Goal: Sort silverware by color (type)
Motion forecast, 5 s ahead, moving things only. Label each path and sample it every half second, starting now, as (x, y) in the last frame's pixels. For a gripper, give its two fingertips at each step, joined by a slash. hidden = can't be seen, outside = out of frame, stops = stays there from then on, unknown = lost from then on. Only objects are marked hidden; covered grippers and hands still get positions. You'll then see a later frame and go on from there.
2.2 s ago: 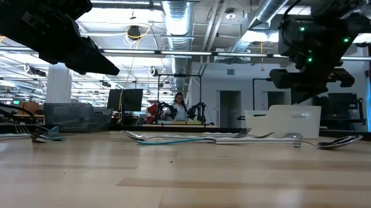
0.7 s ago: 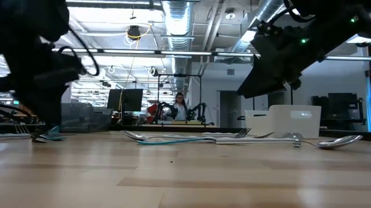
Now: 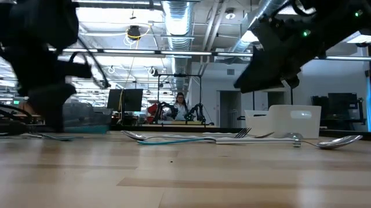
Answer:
teal-handled fork: (67, 129) (89, 109) (112, 89) (130, 73) hidden hidden (277, 110) (281, 120) (281, 120) (281, 120) hidden
robot's left gripper: (64, 130)/(64, 130) (140, 73)/(140, 73) (151, 66)/(151, 66) (150, 65)/(150, 65) (147, 71)/(147, 70) (140, 78)/(141, 78) (141, 76)/(142, 76) (157, 77)/(159, 76) (158, 52)/(159, 49) (120, 8)/(118, 1) (108, 31)/(106, 27)
robot's right gripper: (234, 87)/(241, 91) (213, 49)/(217, 59) (185, 34)/(188, 50) (183, 51)/(183, 52) (246, 35)/(246, 35) (279, 68)/(280, 68) (289, 88)/(301, 86) (275, 79)/(290, 80) (263, 89)/(271, 94) (261, 88)/(269, 93) (282, 118)/(297, 121)

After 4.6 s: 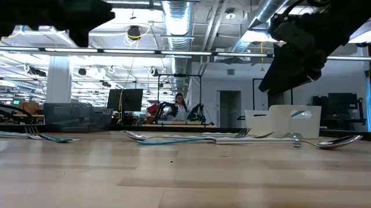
robot's left gripper: (114, 13)/(111, 6) (107, 36)/(106, 32) (103, 61)/(101, 59) (99, 75)/(97, 74) stops
robot's right gripper: (259, 89)/(268, 94) (289, 122)/(305, 124) (287, 140)/(306, 141) (285, 139)/(305, 140) (284, 139)/(303, 140) (278, 136)/(298, 138) (278, 136)/(298, 138) (277, 135)/(297, 137) (277, 135)/(297, 137) (278, 135)/(297, 137) (282, 143)/(300, 144)

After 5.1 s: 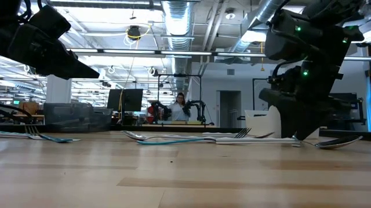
white-handled spoon: (295, 140) (277, 84) (248, 60) (221, 53) (202, 41) (203, 45) (198, 46) (161, 56) (101, 79) (83, 101) (75, 119)
white-handled spoon: (290, 142) (304, 143) (310, 143) stops
white-handled fork: (239, 135) (216, 135) (208, 135) stops
robot's left gripper: (98, 75)/(96, 74) (98, 74)/(96, 73) (99, 74)/(97, 72) (117, 12)/(116, 8) (147, 10)/(145, 1) (171, 23)/(177, 12) (179, 22)/(181, 20) (154, 32)/(154, 32) (107, 55)/(107, 55) (97, 80)/(97, 80) (89, 76)/(90, 79)
robot's right gripper: (285, 146)/(300, 146) (271, 92)/(272, 93) (239, 63)/(240, 64) (218, 49)/(219, 50) (196, 41)/(197, 42) (198, 45)/(200, 45) (199, 44)/(201, 44) (198, 44)/(204, 47) (193, 47)/(201, 52) (191, 53)/(199, 58) (201, 71)/(210, 75)

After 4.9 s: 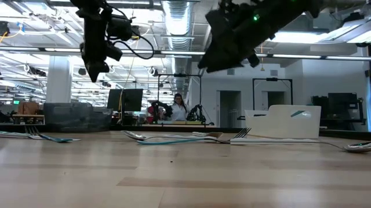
teal-handled fork: (194, 139) (194, 139) (194, 139) (194, 139) (194, 139) (194, 139) (193, 139) (196, 138) (180, 123) (162, 85) (157, 68)
robot's left gripper: (92, 80)/(93, 82) (105, 70)/(108, 71) (104, 90)/(104, 88) (95, 96)/(96, 94) (106, 106)/(108, 105) (120, 113)/(121, 114) (128, 106)/(128, 107) (127, 107)/(128, 108) (138, 96)/(139, 95) (167, 75)/(166, 72) (171, 98)/(171, 98)
robot's right gripper: (197, 64)/(206, 69) (206, 77)/(214, 80) (207, 76)/(214, 80) (224, 98)/(229, 100) (241, 115)/(247, 117) (244, 127)/(253, 132) (241, 126)/(245, 128) (235, 139)/(247, 144) (229, 118)/(230, 118) (207, 77)/(207, 77) (200, 60)/(201, 60)

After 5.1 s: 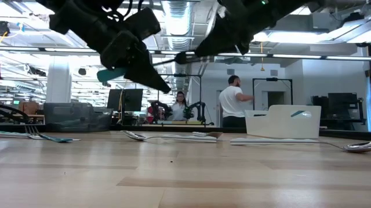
teal-handled fork: (155, 64) (126, 48) (105, 75) (85, 112) (65, 149) (59, 156) (58, 157) (65, 156) (68, 156) (73, 155) (86, 153)
robot's left gripper: (171, 92)/(171, 92) (155, 70)/(155, 70) (157, 25)/(157, 25) (163, 22)/(163, 22) (165, 29)/(165, 29) (128, 85)/(128, 85) (96, 88)/(94, 88) (102, 146)/(75, 156) (107, 143)/(101, 145) (117, 136)/(86, 147) (95, 162)/(88, 164)
robot's right gripper: (197, 55)/(198, 56) (212, 16)/(218, 23) outside/(187, 5) outside/(149, 4) (147, 22)/(154, 37) (170, 77)/(179, 85) (184, 78)/(192, 84) (211, 64)/(218, 71) (212, 70)/(219, 75) (219, 75)/(225, 80) (220, 76)/(227, 80)

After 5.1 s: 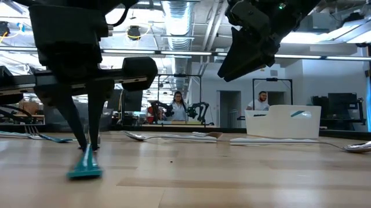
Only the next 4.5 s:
teal-handled fork: (89, 153) (158, 98) (172, 84) (180, 92) (229, 104) (278, 116) (281, 119) stops
teal-handled fork: (49, 136) (49, 136) (49, 136) (49, 136) (49, 136) (49, 136) (49, 136) (50, 137) (83, 121) (129, 96)
white-handled knife: (30, 136) (30, 136) (30, 136) (30, 136) (30, 136) (30, 136) (30, 136) (32, 136) (36, 138) (38, 139)
robot's left gripper: (93, 163)/(91, 163) (144, 98)/(143, 98) (161, 87)/(161, 87) (169, 85)/(167, 87) (133, 77)/(128, 79) (97, 99)/(97, 100) (74, 110)/(69, 110) (50, 135)/(41, 139) (63, 130)/(63, 130) (128, 93)/(128, 93)
robot's right gripper: (220, 76)/(226, 80) (187, 80)/(191, 94) (166, 79)/(171, 95) (176, 97)/(176, 98) (229, 86)/(229, 87) (269, 113)/(270, 113) (262, 108)/(270, 109) (245, 86)/(252, 92) (246, 85)/(253, 91) (216, 72)/(221, 87)

